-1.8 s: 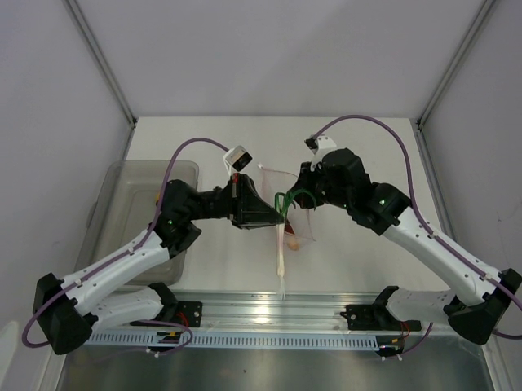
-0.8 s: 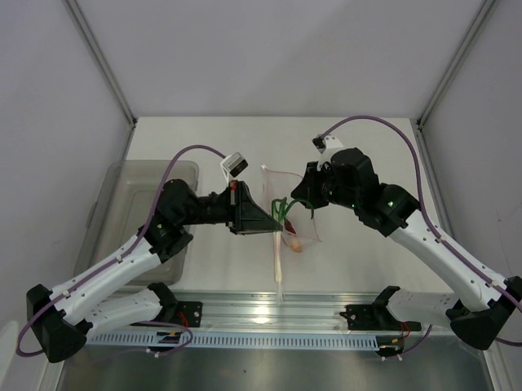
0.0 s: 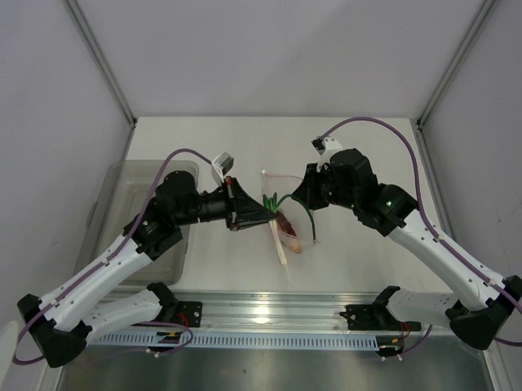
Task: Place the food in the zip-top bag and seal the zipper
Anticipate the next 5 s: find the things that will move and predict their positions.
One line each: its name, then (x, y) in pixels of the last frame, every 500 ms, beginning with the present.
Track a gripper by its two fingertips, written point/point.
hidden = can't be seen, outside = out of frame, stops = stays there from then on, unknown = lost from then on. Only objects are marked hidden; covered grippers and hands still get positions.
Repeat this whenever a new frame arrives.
green onion: (278, 228) (275, 229) (279, 224) (284, 220) (287, 221) (289, 221) hidden hidden (291, 222) (290, 221) hidden
robot's left gripper: (275, 216)/(275, 216) (269, 217)/(269, 217) (280, 210)/(280, 210) (273, 210)/(280, 193) (280, 215)/(288, 208) (285, 250)/(304, 258) (283, 235)/(305, 244) (292, 238)/(315, 252) (295, 241)/(313, 253) (296, 240)/(298, 241) (284, 209)/(284, 209)

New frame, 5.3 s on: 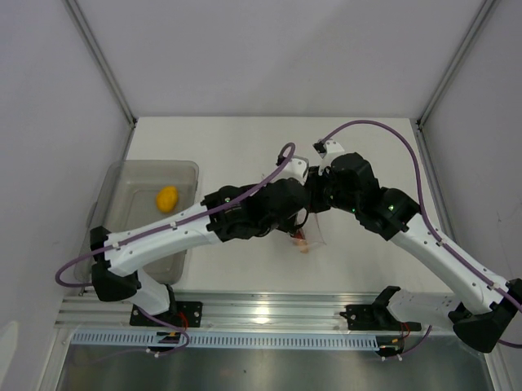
clear zip-top bag: (294, 213) (288, 212) (293, 214) (292, 215) (293, 216) (297, 219) (300, 220) (305, 224) (306, 223) stops
green onion: hidden hidden (284, 219) (283, 220) (283, 220) (285, 222) (288, 223) (294, 226) (294, 225) stops
dark red food piece: (296, 226) (290, 224) (295, 225) (295, 225) (296, 224) (297, 223) (300, 224) (307, 228) stops
small orange egg-shaped food: (303, 246) (291, 245) (303, 247) (304, 247) (307, 246) (311, 244) (315, 245) (324, 245) stops
robot's left gripper: (293, 214)/(293, 214) (267, 202)/(289, 208) (231, 185)/(261, 189) (173, 200)/(198, 183) (164, 224)/(181, 201) (160, 221)/(175, 197) (165, 215)/(179, 192) (166, 212)/(178, 189) (162, 215)/(173, 192) (165, 213)/(173, 194) (162, 209)/(172, 190)
robot's right gripper: (295, 197)/(295, 197) (296, 199)/(296, 199) (296, 199)/(296, 199) (295, 200)/(295, 200) (296, 201)/(296, 201) (298, 204)/(298, 204) (301, 205)/(301, 205) stops

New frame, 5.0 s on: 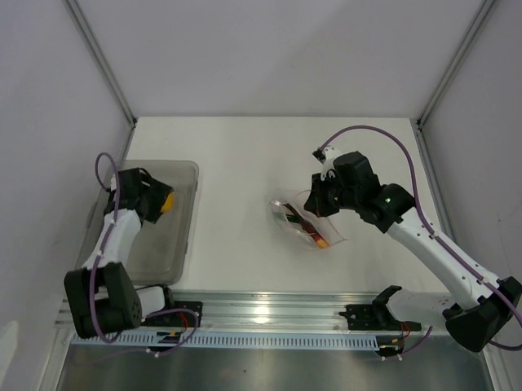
clear zip-top bag: (306, 220) (304, 218) (302, 214) (298, 212) (299, 214) (299, 213) (301, 213) (301, 215) (297, 217) (318, 216) (315, 216)
green onion: (294, 222) (294, 220) (293, 216) hidden hidden hidden (295, 217) (293, 218) (277, 228) hidden hidden
yellow lemon: (163, 200) (223, 193) (282, 217) (296, 218) (295, 219) (298, 221) (302, 228) (303, 228) (306, 226) (321, 230) (317, 231)
small orange egg-shaped food: (321, 243) (320, 241) (316, 237) (308, 242) (308, 246) (309, 246) (311, 244) (309, 246) (303, 251) (329, 244) (327, 246)
robot's left gripper: (162, 210)/(171, 191) (221, 202)/(234, 194) (278, 224)/(292, 230) (292, 225)/(312, 223) (281, 225)/(306, 219) (276, 215)/(304, 214) (264, 218)/(290, 217) (283, 222)/(283, 222) (306, 199)/(306, 199) (314, 209)/(314, 209) (301, 215)/(320, 219)
robot's right gripper: (305, 206)/(305, 206) (304, 204)/(304, 204) (301, 200)/(301, 200) (301, 196)/(301, 196) (305, 198)/(305, 198) (306, 197)/(306, 197) (306, 197)/(306, 197) (308, 198)/(308, 198) (306, 202)/(306, 202) (308, 206)/(308, 206) (312, 201)/(312, 201)

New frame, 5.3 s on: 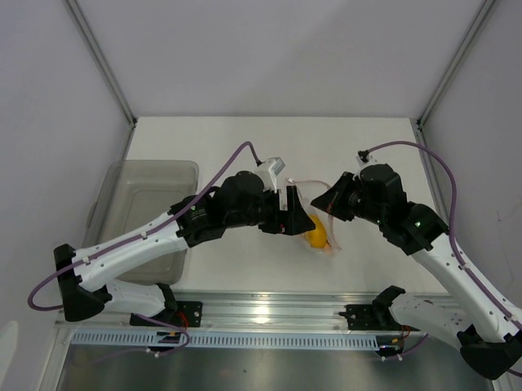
clear zip-top bag: (313, 217) (310, 218) (314, 217) (318, 220) (315, 230) (311, 240) (286, 262) (249, 284) (233, 303) (234, 310) (237, 311)
green onion: hidden hidden hidden hidden hidden hidden hidden (253, 284) (236, 302) (237, 308) (241, 311)
yellow lemon: (315, 232) (314, 232) (314, 226) (321, 233) (320, 238) (317, 244) (289, 256) (257, 278) (248, 300) stops
dark red food piece: hidden hidden hidden hidden hidden hidden (292, 281) (259, 308) (237, 330) (235, 335) (237, 335)
small orange egg-shaped food: (326, 247) (324, 246) (329, 246) (329, 246) (325, 258) (318, 272) (292, 298) (256, 330) (234, 355) (233, 362) (232, 361)
robot's left gripper: (291, 224)/(314, 226) (297, 238)/(324, 241) (304, 237)/(334, 237) (317, 237)/(332, 237) (318, 240)/(318, 240) (314, 251)/(314, 251) (290, 267)/(290, 267) (249, 298)/(249, 298) (225, 319)/(225, 319) (225, 325)/(225, 325) (231, 324)/(231, 324)
robot's right gripper: (312, 202)/(312, 202) (309, 201)/(309, 201) (313, 199)/(313, 199) (316, 200)/(316, 200) (312, 190)/(329, 195) (327, 185)/(347, 186) (322, 210)/(337, 205) (292, 229)/(299, 214) (269, 242)/(259, 217) (254, 246)/(234, 223) (251, 259)/(228, 241)

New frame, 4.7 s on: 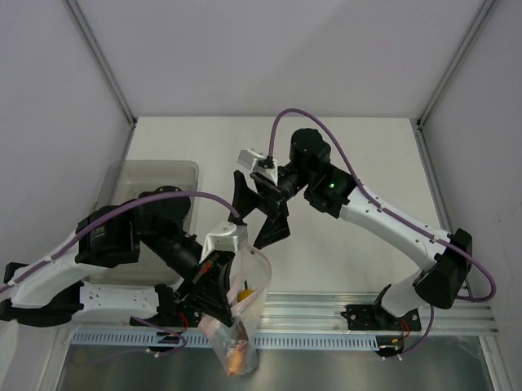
clear zip-top bag: (237, 310) (237, 312) (232, 311) (229, 315) (239, 321) (231, 318) (236, 312) (242, 294) (248, 284) (252, 284) (253, 287)
green onion: (241, 310) (241, 313) (235, 311) (231, 317) (244, 329) (234, 322) (241, 312) (247, 297) (253, 287) (256, 286) (256, 284)
yellow lemon: (246, 303) (254, 303) (249, 306) (246, 315) (269, 315) (249, 312) (254, 303) (255, 285) (259, 276) (264, 279) (266, 283)
dark red food piece: (240, 334) (234, 335) (230, 338) (225, 346) (241, 346) (228, 346) (233, 336) (244, 316) (251, 305) stops
small orange egg-shaped food: (236, 362) (228, 360) (223, 362) (218, 370) (225, 365) (218, 368) (225, 358) (237, 337) (245, 324) stops
robot's left gripper: (232, 324)/(232, 324) (230, 323)/(230, 323) (224, 315)/(224, 315) (220, 325)/(220, 325) (226, 329)/(226, 329) (221, 330)/(221, 330) (230, 324)/(230, 324) (242, 300)/(242, 300) (246, 292)/(246, 292) (249, 290)/(249, 290) (249, 287)/(249, 288)
robot's right gripper: (250, 251)/(227, 230) (246, 263)/(238, 257) (248, 266)/(248, 266) (255, 258)/(234, 241) (245, 260)/(227, 247) (255, 268)/(238, 255) (223, 241)/(222, 229) (246, 211)/(255, 206) (257, 219)/(264, 215) (258, 234)/(263, 230) (262, 241)/(262, 241)

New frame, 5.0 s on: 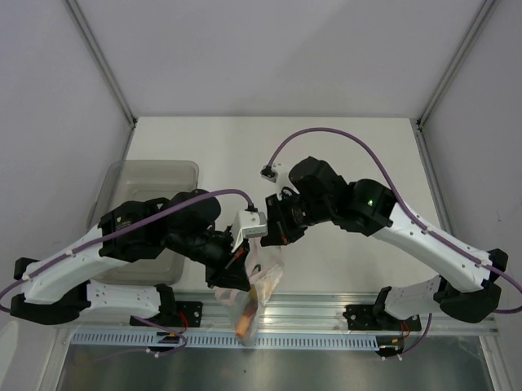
clear zip-top bag: (251, 288) (270, 271) (271, 266) (268, 258) (231, 278) (217, 300) (218, 300) (224, 300) (235, 293) (248, 283) (248, 284)
green onion: (254, 287) (270, 261) (270, 261) (272, 249) (236, 274) (233, 299) (233, 299) (241, 303) (254, 303) (269, 301) (272, 304)
yellow lemon: (264, 286) (280, 257) (276, 255) (277, 247) (249, 273) (253, 312) (252, 302) (261, 308) (272, 304) (275, 296) (277, 297)
dark red food piece: (250, 308) (275, 285) (276, 280) (266, 275) (229, 295) (207, 309) (210, 312) (216, 312) (230, 303) (237, 291) (239, 294)
small orange egg-shaped food: (243, 327) (272, 306) (271, 304) (260, 290) (205, 306) (182, 313) (185, 314) (192, 312) (205, 296) (214, 277) (216, 282)
robot's left gripper: (249, 288)/(249, 288) (247, 261)/(254, 275) (262, 247)/(266, 250) (260, 238)/(260, 238) (239, 256)/(239, 256) (222, 279)/(222, 279) (224, 280)/(224, 280) (227, 281)/(227, 281) (233, 252)/(239, 270) (254, 231)/(265, 260) (263, 229)/(272, 261)
robot's right gripper: (262, 242)/(262, 242) (267, 228)/(267, 228) (270, 221)/(270, 221) (273, 215)/(284, 214) (296, 219)/(307, 207) (278, 271)/(272, 244) (272, 281)/(261, 261) (254, 280)/(254, 280) (254, 269)/(254, 268) (264, 249)/(264, 248) (271, 258)/(271, 257)

